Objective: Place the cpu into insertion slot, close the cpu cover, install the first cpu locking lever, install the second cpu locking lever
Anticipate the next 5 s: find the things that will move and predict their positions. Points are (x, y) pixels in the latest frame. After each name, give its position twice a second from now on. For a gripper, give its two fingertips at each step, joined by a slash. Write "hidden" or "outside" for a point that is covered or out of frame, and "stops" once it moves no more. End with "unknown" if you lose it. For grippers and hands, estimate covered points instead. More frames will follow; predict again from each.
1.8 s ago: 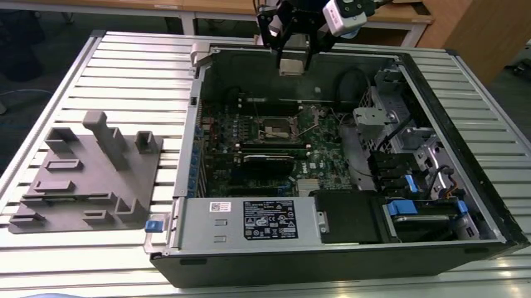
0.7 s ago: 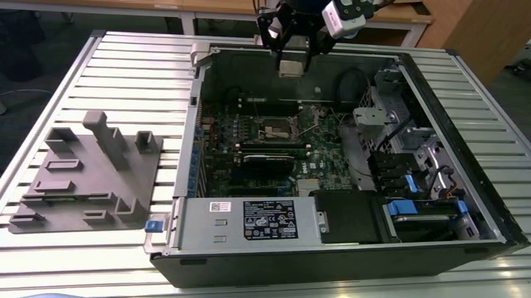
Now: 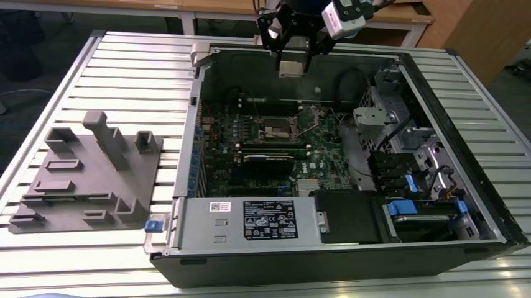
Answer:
gripper: (303, 69)/(279, 67) (303, 70)/(279, 69) (303, 72)/(279, 70) (303, 72)/(279, 70) (302, 73)/(279, 71) (302, 74)/(279, 72) (302, 74)/(279, 72) (302, 74)/(278, 73) (301, 78)/(278, 76) stops

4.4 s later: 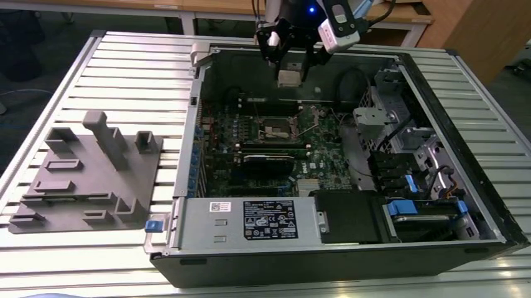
silver CPU chip: (290, 79) (289, 80) (289, 81) (289, 82) (289, 83) (289, 83) (289, 83) (289, 84) (288, 86) (287, 88) (287, 91)
gripper: (301, 78)/(278, 76) (301, 79)/(278, 78) (301, 81)/(278, 79) (301, 81)/(277, 79) (300, 82)/(277, 80) (300, 82)/(277, 81) (300, 83)/(277, 81) (300, 83)/(277, 82) (300, 85)/(277, 84) (299, 87)/(277, 86) (299, 89)/(276, 88)

